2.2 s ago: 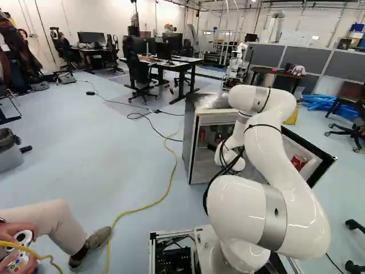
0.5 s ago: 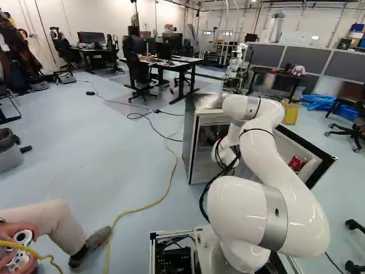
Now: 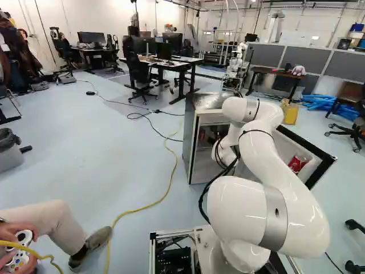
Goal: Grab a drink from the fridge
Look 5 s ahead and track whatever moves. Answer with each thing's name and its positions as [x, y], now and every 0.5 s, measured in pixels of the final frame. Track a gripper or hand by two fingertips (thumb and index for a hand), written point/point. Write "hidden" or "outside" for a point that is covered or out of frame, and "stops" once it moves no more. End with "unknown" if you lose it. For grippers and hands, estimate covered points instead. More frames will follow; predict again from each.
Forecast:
hand on the left: [17, 241]/[35, 239] [18, 237]/[35, 239] [15, 241]/[35, 239] [16, 241]/[35, 240] [16, 241]/[35, 239] [14, 242]/[35, 239] [12, 242]/[35, 240] [9, 242]/[34, 240] stops
hand on the right: [15, 253]/[34, 256] [14, 256]/[34, 256] [13, 257]/[34, 256] [14, 255]/[34, 256] [14, 260]/[34, 257] [13, 265]/[34, 257] [13, 263]/[33, 258] [13, 261]/[32, 258] stops
robot's right gripper: [210, 135]/[226, 136] [211, 135]/[225, 136] [212, 135]/[223, 136] [212, 135]/[223, 135] [212, 134]/[222, 134] [214, 133]/[219, 134] [214, 132]/[219, 133] [215, 132]/[220, 133] [216, 136]/[221, 136] [218, 136]/[224, 137] [220, 137]/[226, 137]

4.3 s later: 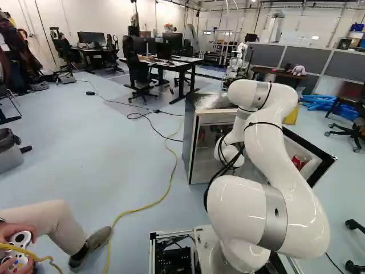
hand on the right: [13, 260]/[31, 258] [13, 259]/[33, 258] [13, 258]/[34, 258] [12, 257]/[36, 258] [11, 257]/[38, 257] [10, 257]/[40, 256] stops
robot's right gripper: [217, 136]/[223, 137] [219, 136]/[225, 137] [220, 137]/[226, 138] [220, 137]/[226, 138] [220, 138]/[227, 139] [221, 134]/[228, 135] [221, 130]/[229, 131] [221, 127]/[228, 128] [221, 124]/[228, 125] [223, 123]/[230, 124] [223, 117]/[231, 117]

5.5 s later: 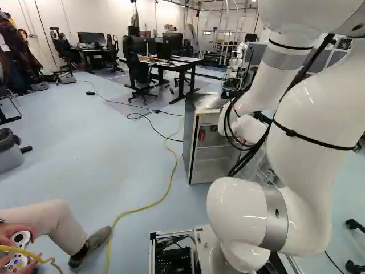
hand on the right: [12, 255]/[41, 254] [10, 258]/[40, 253] [13, 255]/[40, 253] [14, 254]/[40, 253] [15, 261]/[42, 254] [16, 267]/[43, 255] [16, 267]/[43, 255] [16, 267]/[42, 255] [17, 267]/[42, 255] [15, 266]/[42, 255] [13, 263]/[41, 254]
robot's right gripper: [222, 109]/[230, 109] [221, 100]/[228, 100] [219, 96]/[226, 96] [216, 96]/[223, 95] [215, 95]/[221, 95] [214, 95]/[220, 94] [213, 95]/[221, 94] [208, 95]/[227, 95] [207, 98]/[227, 97] [208, 101]/[229, 100] [215, 102]/[237, 103]

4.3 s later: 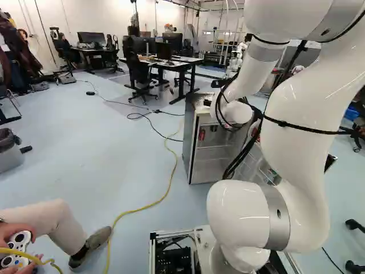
hand on the right: [17, 267]/[42, 255] [14, 264]/[41, 255] [11, 261]/[41, 254] [9, 258]/[40, 253] [9, 258]/[39, 253] [10, 257]/[39, 253] [9, 258]/[39, 253] [10, 258]/[38, 253] [11, 257]/[37, 252] stops
robot's right gripper: [207, 99]/[227, 99] [211, 102]/[233, 102] [221, 103]/[244, 104] [232, 108]/[257, 110] [242, 114]/[267, 118] [249, 120]/[276, 127] [254, 123]/[281, 132] [255, 124]/[282, 135] [255, 125]/[282, 137] [257, 125]/[284, 137] [259, 124]/[285, 136]

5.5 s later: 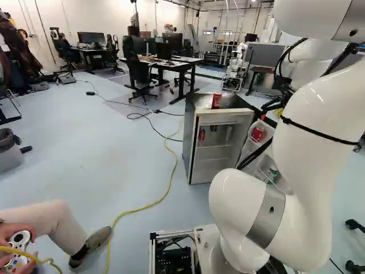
robot's right gripper: [263, 119]/[291, 131] [266, 118]/[294, 130] [272, 118]/[299, 131] [278, 119]/[306, 131] [284, 119]/[312, 133] [289, 120]/[316, 134] [293, 119]/[319, 136] [296, 120]/[322, 137] [293, 126]/[318, 143] [290, 131]/[314, 148] [290, 133]/[314, 150]

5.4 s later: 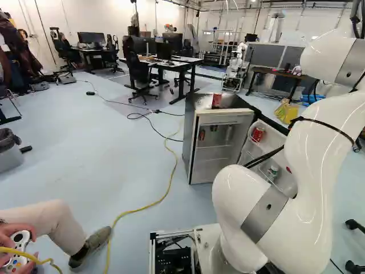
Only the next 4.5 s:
mini fridge door: [277, 164] [271, 165] [264, 166] [257, 166] [251, 166] [243, 164] [237, 163] [233, 162] [231, 161] [228, 160]
robot's right gripper: [288, 133]/[312, 151] [283, 134]/[307, 151] [279, 134]/[303, 151] [274, 134]/[298, 152] [269, 136]/[293, 153] [263, 137]/[288, 155] [257, 139]/[282, 156] [251, 140]/[275, 157] [244, 140]/[268, 157] [235, 141]/[260, 156]

